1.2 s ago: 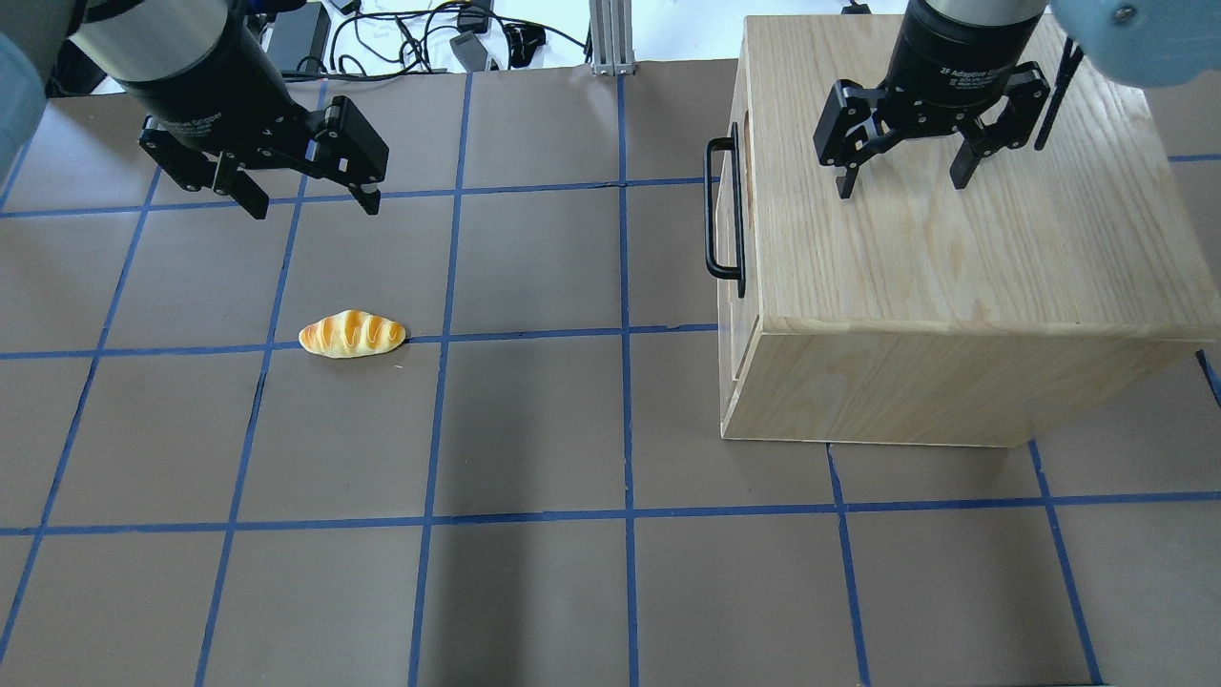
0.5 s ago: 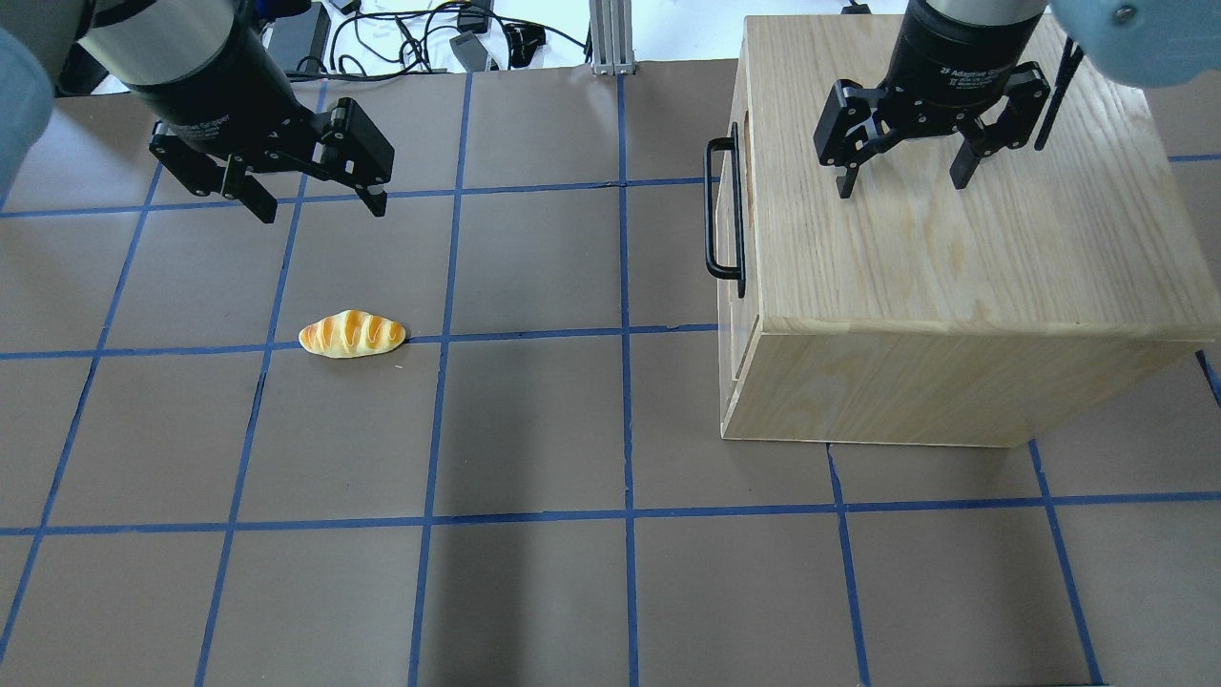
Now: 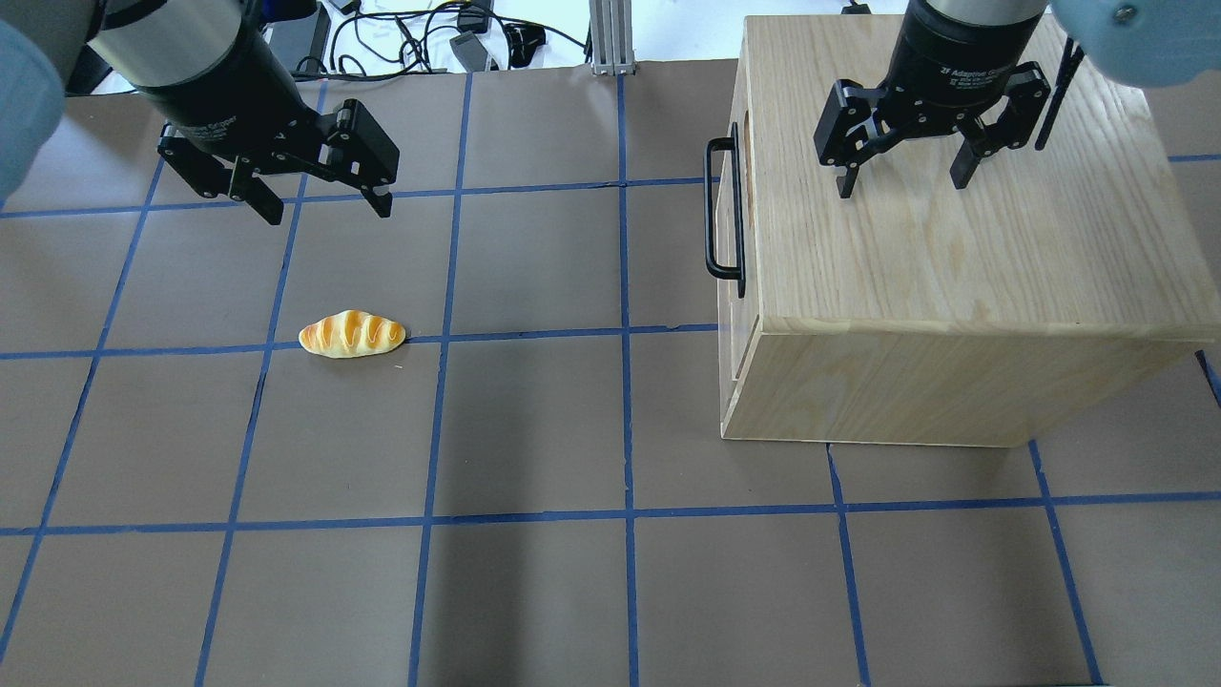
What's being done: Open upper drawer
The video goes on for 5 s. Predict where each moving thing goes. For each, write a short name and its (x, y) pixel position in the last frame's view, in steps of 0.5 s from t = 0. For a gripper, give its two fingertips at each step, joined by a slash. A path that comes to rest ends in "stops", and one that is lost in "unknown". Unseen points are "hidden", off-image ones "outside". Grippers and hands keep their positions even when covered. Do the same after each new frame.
wooden upper drawer with black handle: (855, 210) (855, 210) (855, 210) (855, 210) (855, 210) (855, 210) (855, 210) (848, 210) (831, 210) (795, 210) (753, 210)
robot's left gripper: (283, 216)/(384, 209) (287, 209)/(386, 202) (367, 188)/(456, 165) (534, 192)/(610, 149) (619, 220)/(694, 180) (641, 233)/(716, 197) (643, 238)/(719, 204) (640, 242)/(716, 212) (616, 244)/(693, 223) (574, 241)/(653, 228) (526, 234)/(605, 221)

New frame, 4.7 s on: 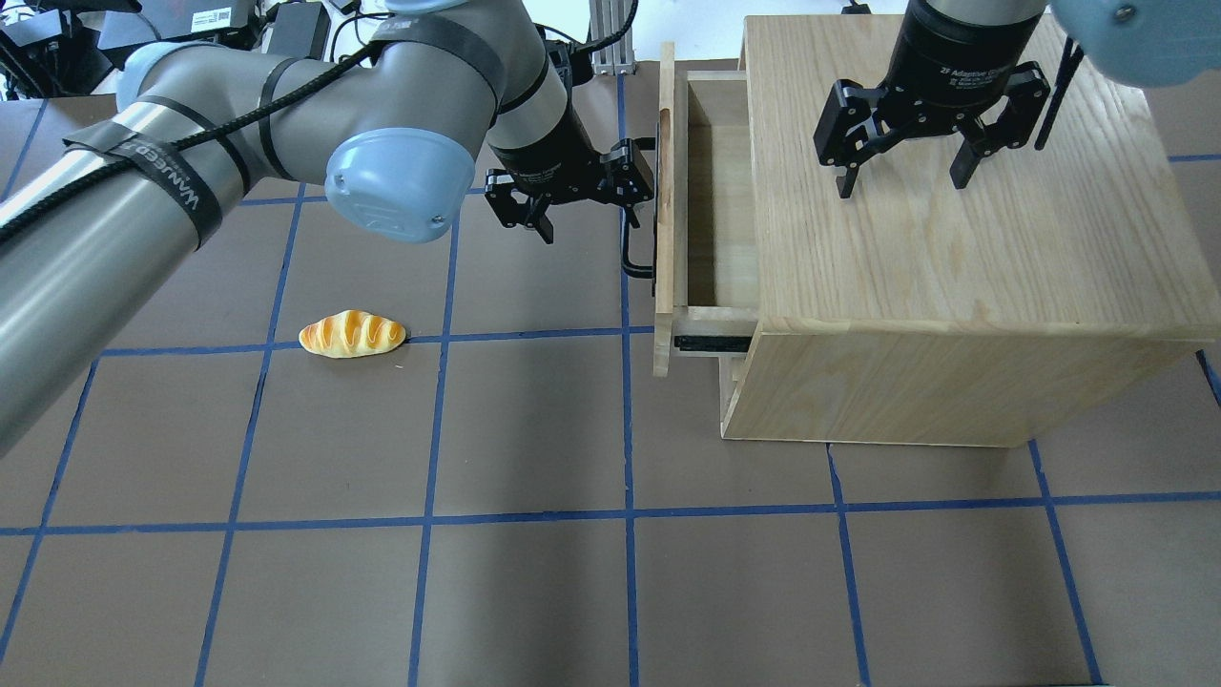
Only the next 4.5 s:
wooden upper drawer with black handle: (775, 210) (735, 210) (691, 210) (670, 210) stops
robot's left gripper: (554, 236)/(633, 222) (507, 233)/(585, 220) (472, 236)/(549, 224) (430, 231)/(508, 218) (386, 218)/(467, 202) (248, 189)/(345, 180) (205, 188)/(311, 181) stops

